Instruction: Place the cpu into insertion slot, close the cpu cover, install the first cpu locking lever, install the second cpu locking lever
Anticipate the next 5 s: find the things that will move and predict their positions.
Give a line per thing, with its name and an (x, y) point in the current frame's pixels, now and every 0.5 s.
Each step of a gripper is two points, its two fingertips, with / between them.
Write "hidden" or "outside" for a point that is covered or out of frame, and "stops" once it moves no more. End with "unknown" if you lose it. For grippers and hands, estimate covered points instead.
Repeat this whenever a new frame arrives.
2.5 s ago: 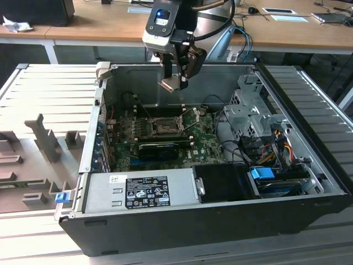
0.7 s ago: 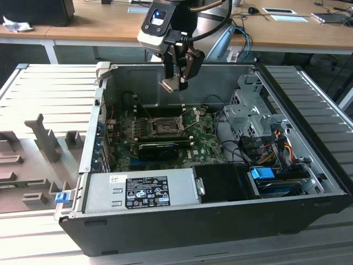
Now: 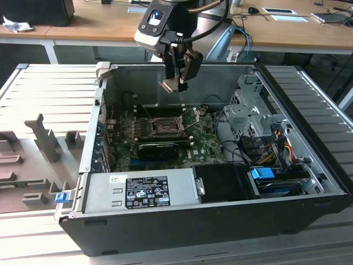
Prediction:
square silver CPU: (173, 85) (173, 85) (173, 86) (173, 86) (172, 88) (172, 89) (172, 89) stops
gripper: (182, 95)/(171, 84) (182, 96)/(171, 85) (181, 97)/(172, 85) (181, 98)/(173, 86) (181, 99)/(173, 87) (181, 100)/(173, 88) (181, 101)/(173, 89) stops

